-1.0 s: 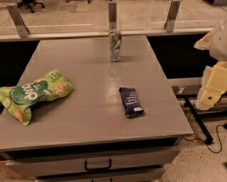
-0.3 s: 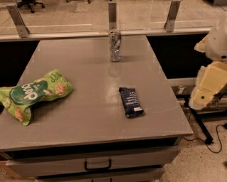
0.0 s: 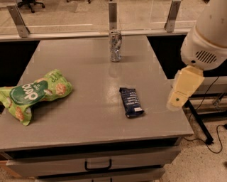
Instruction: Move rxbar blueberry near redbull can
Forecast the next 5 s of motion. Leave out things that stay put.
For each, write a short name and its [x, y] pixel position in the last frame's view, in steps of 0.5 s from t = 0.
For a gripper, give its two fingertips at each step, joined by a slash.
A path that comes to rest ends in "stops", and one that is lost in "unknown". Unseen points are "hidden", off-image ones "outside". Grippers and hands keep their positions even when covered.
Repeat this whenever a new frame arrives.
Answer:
robot gripper with yellow fingers: [171, 109]/[185, 54] [149, 109]/[171, 58] [144, 107]/[171, 59] [134, 101]/[172, 65] [123, 96]/[173, 70] [122, 91]/[175, 75] [120, 86]/[178, 80] [116, 93]/[170, 88] [107, 103]/[159, 94] [105, 107]/[150, 97] [113, 106]/[140, 100]

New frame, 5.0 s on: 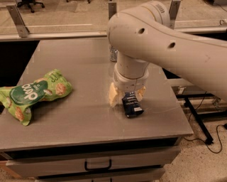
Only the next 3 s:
dark blue rxbar snack bar: [131, 102] [130, 97] [128, 92] [122, 80] [116, 69] [117, 67] [118, 67]
robot gripper with yellow fingers: [113, 106]/[140, 100] [116, 101]/[138, 96] [118, 97]/[136, 91] [113, 85]/[129, 80] [108, 73]/[122, 69] [109, 71]/[125, 67] [109, 70]/[131, 66]

